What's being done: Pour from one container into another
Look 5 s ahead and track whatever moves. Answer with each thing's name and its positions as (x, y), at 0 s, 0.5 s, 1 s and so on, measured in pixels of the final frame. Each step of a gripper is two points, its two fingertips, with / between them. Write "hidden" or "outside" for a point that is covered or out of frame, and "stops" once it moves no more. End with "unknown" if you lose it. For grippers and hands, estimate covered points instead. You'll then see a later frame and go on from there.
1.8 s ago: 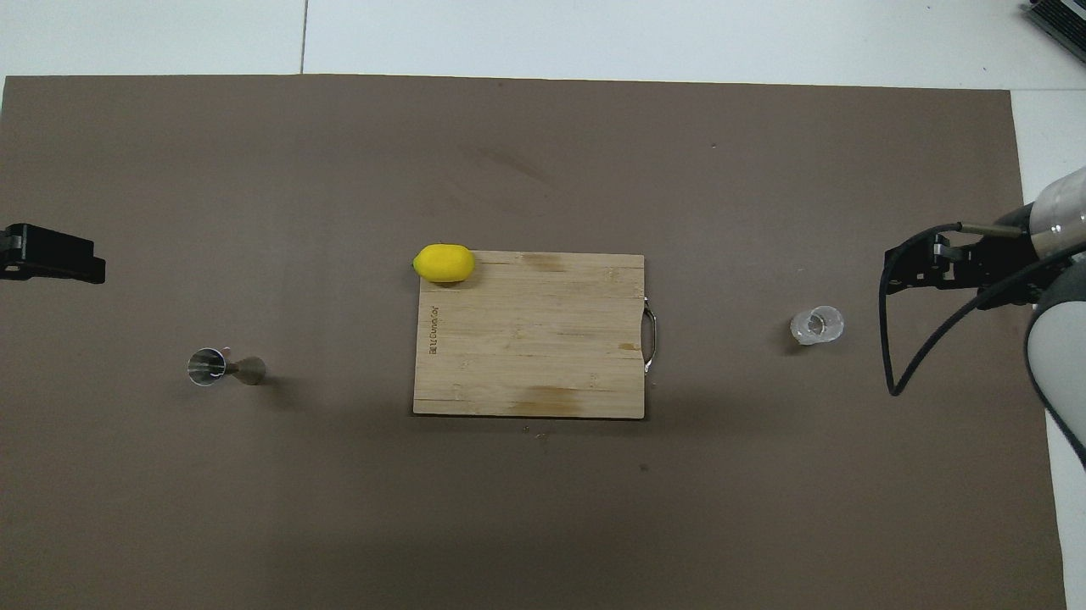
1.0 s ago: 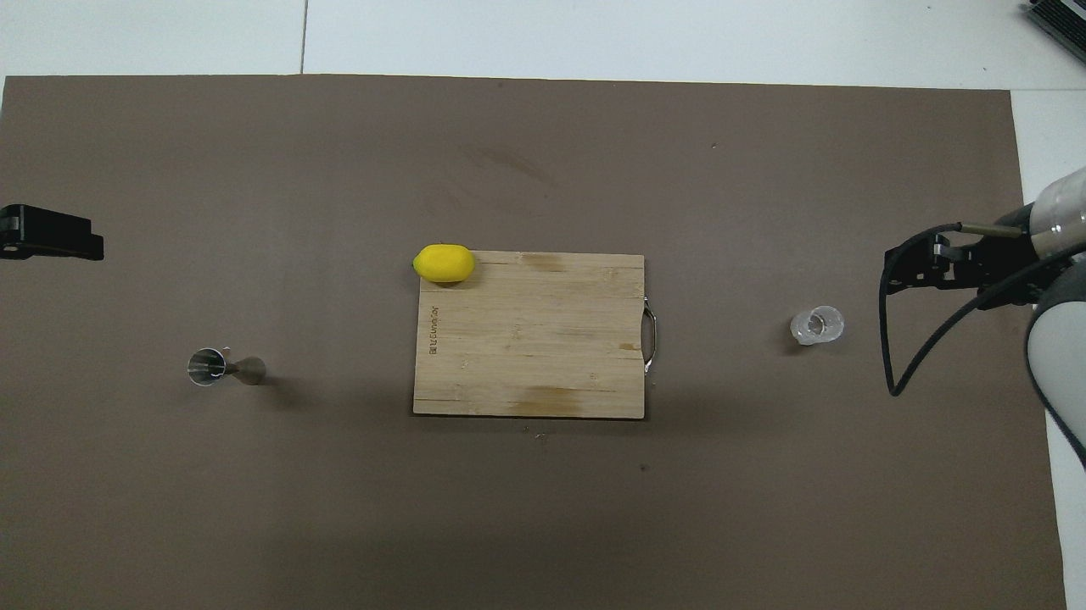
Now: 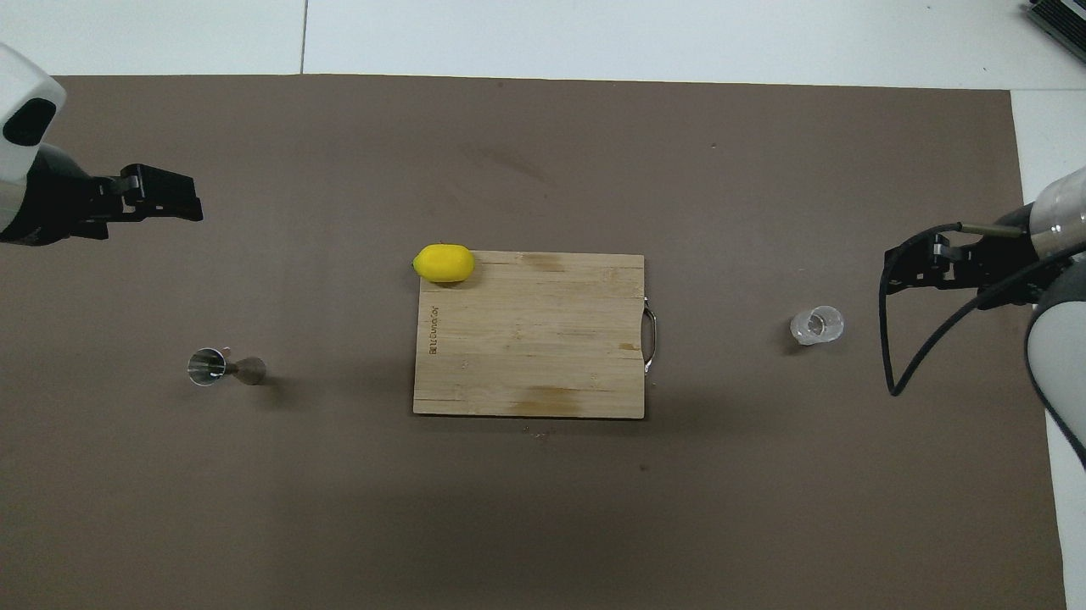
robot's left gripper: (192, 208)/(103, 226) (254, 220)/(165, 232) (305, 248)/(217, 253) (225, 258)/(150, 245) (167, 288)/(121, 262) (159, 324)/(139, 284) (152, 343)/(151, 288) (110, 373)/(114, 308) (107, 375)/(101, 306) (157, 385)/(153, 320) (190, 379)/(190, 313)

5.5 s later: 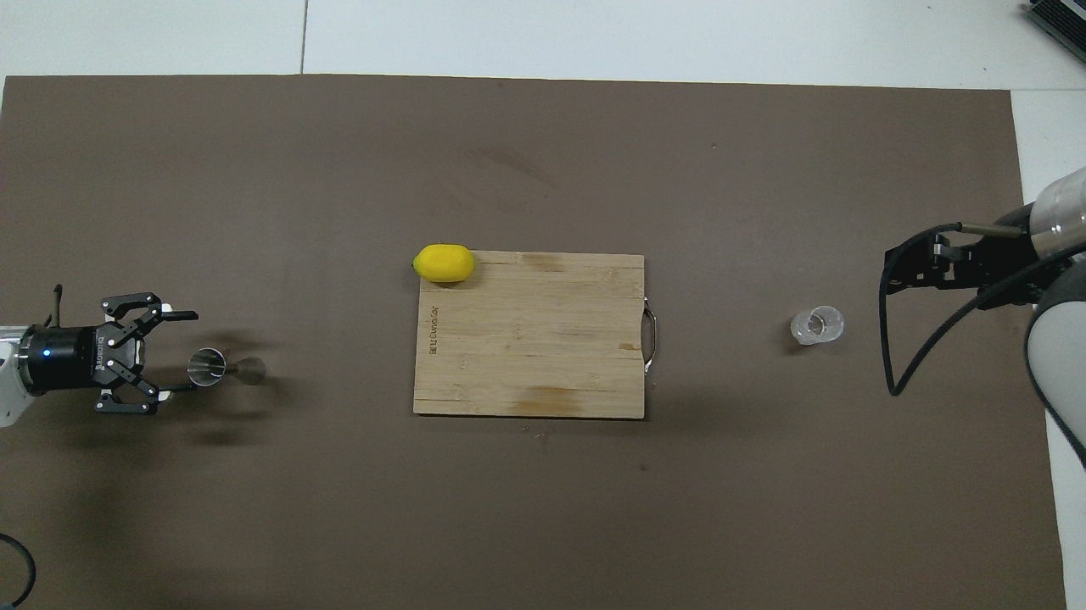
metal jigger: (226, 368) (226, 368) (226, 368) (226, 365) (226, 363) (227, 364) (234, 366) (258, 364) (295, 348) (378, 322) (462, 311)
robot's left gripper: (193, 383)/(194, 317) (201, 386)/(204, 320) (205, 386)/(209, 321) (208, 380)/(210, 327) (209, 377)/(211, 330) (212, 375)/(215, 337) (214, 381)/(218, 344) (246, 378)/(251, 340) (280, 365)/(286, 325) (358, 336)/(361, 295) (463, 324)/(462, 283)

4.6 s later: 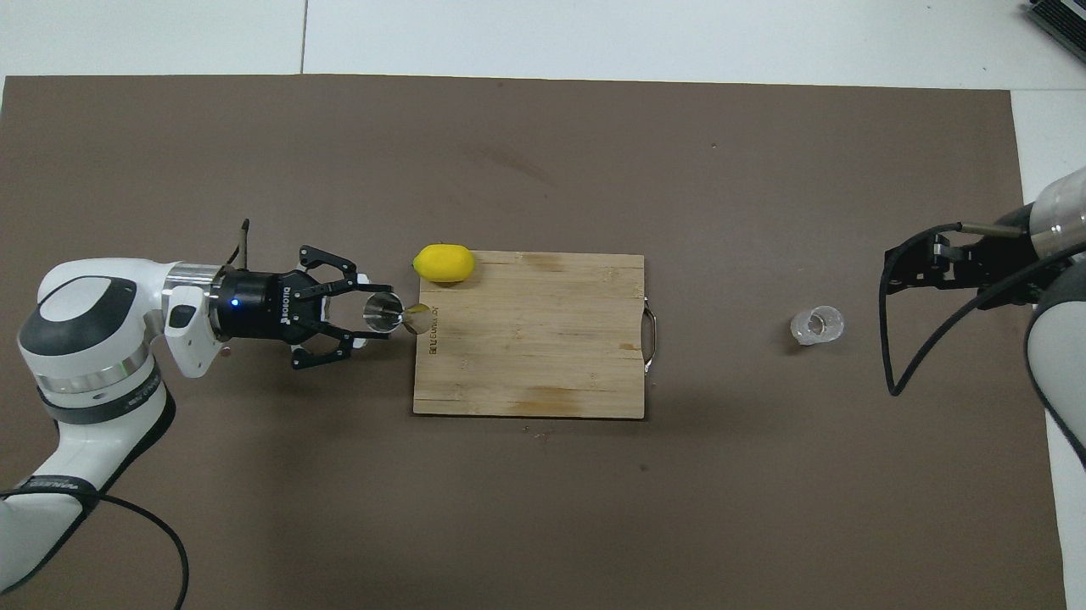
metal jigger: (399, 315) (480, 310) (549, 313) (561, 307) stops
small clear cup: (816, 325) (816, 325) (816, 325) (816, 325) (816, 325) (816, 325) (816, 325) (816, 325) (810, 322) (802, 317) (728, 297)
robot's left gripper: (386, 331)/(389, 290) (485, 325)/(482, 285) (558, 327)/(547, 290) (577, 320)/(561, 285) (582, 314)/(566, 280) (581, 316)/(565, 283) (575, 314)/(559, 281) (550, 331)/(519, 274) (475, 335)/(450, 278) (408, 344)/(388, 284) (291, 371)/(275, 310)
robot's right gripper: (979, 298)/(889, 284) (979, 298)/(889, 284) (978, 297)/(890, 283) (959, 298)/(884, 264) (917, 308)/(875, 248) (875, 318)/(857, 261) (856, 347)/(843, 293) (825, 355)/(815, 304) (813, 351)/(806, 312) (798, 336)/(793, 305) (725, 317)/(723, 283)

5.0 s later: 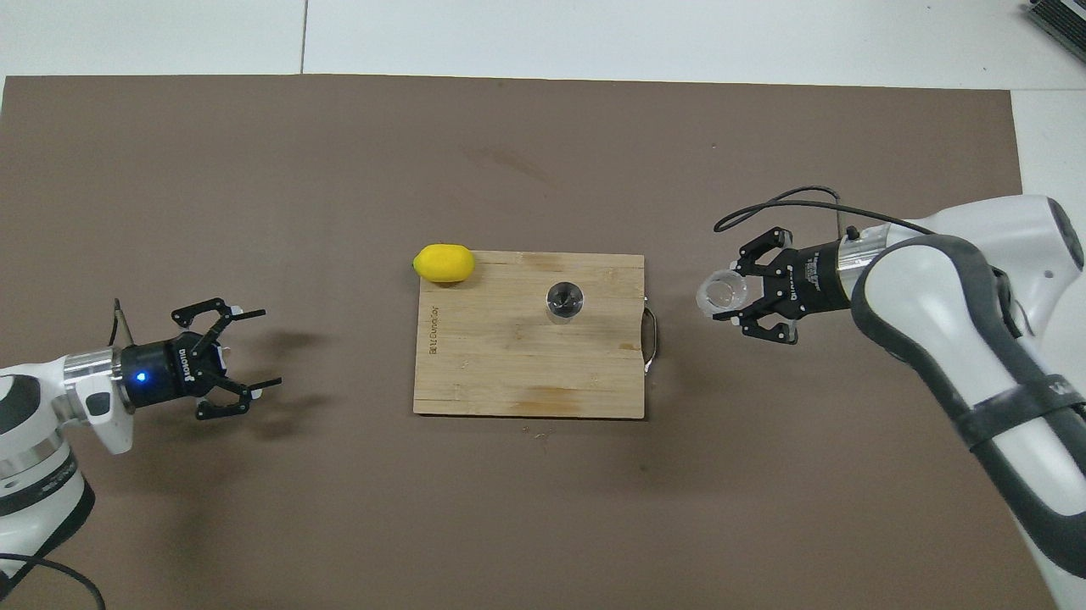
small clear cup: (721, 295) (644, 278) (621, 260) hidden hidden hidden hidden hidden hidden hidden (615, 289)
robot's left gripper: (280, 374)/(265, 312) (151, 390)/(143, 324) (39, 391)/(32, 313) (30, 344)/(22, 257) (81, 353)/(56, 277) (98, 343)/(33, 291) (88, 312)/outside (81, 291)/outside (89, 290)/outside (62, 282)/outside (71, 267)/outside
robot's right gripper: (717, 315)/(715, 281) (646, 303)/(648, 268) (632, 283)/(636, 248) (610, 293)/(609, 257) (610, 303)/(603, 267) (614, 297)/(603, 262) (614, 291)/(599, 257) (617, 291)/(600, 258) (614, 297)/(599, 264) (619, 301)/(610, 266) (627, 304)/(623, 269)

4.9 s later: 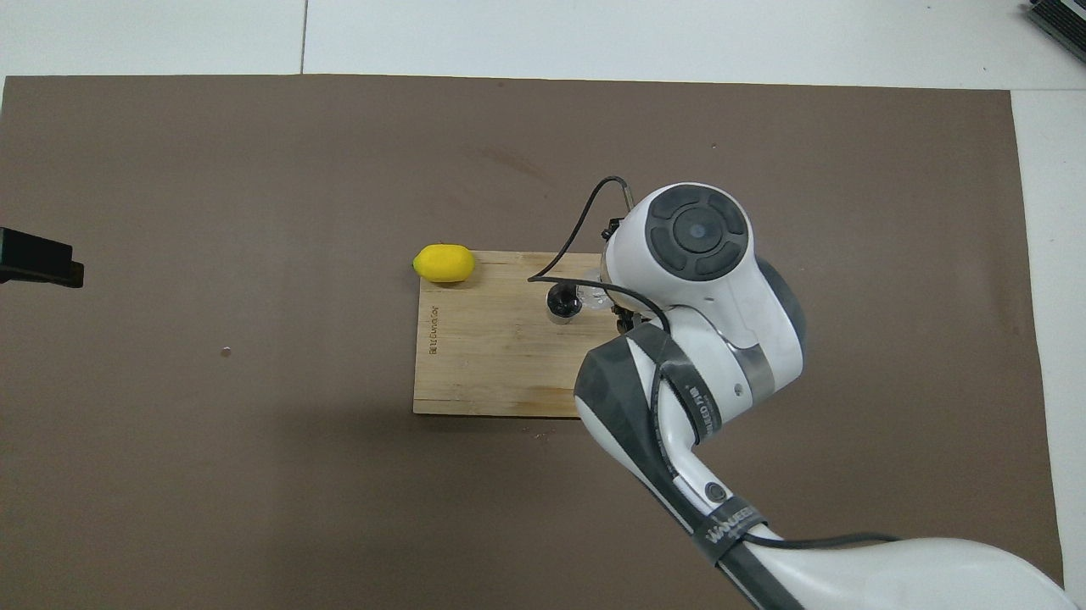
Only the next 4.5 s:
small clear cup: (597, 291) (687, 278) (767, 302) (804, 318) stops
robot's left gripper: (70, 274)/outside (81, 267)/outside (57, 271)/outside (57, 271)/outside (66, 271)/outside (91, 274)/outside stops
robot's right gripper: (620, 305)/(615, 269) (686, 301)/(683, 268) (779, 323)/(774, 291) (800, 337)/(795, 307) (807, 348)/(799, 300) (847, 348)/(825, 291) (836, 341)/(782, 308) (908, 283)/(835, 262) (992, 266)/(901, 248) (985, 282)/(894, 271)

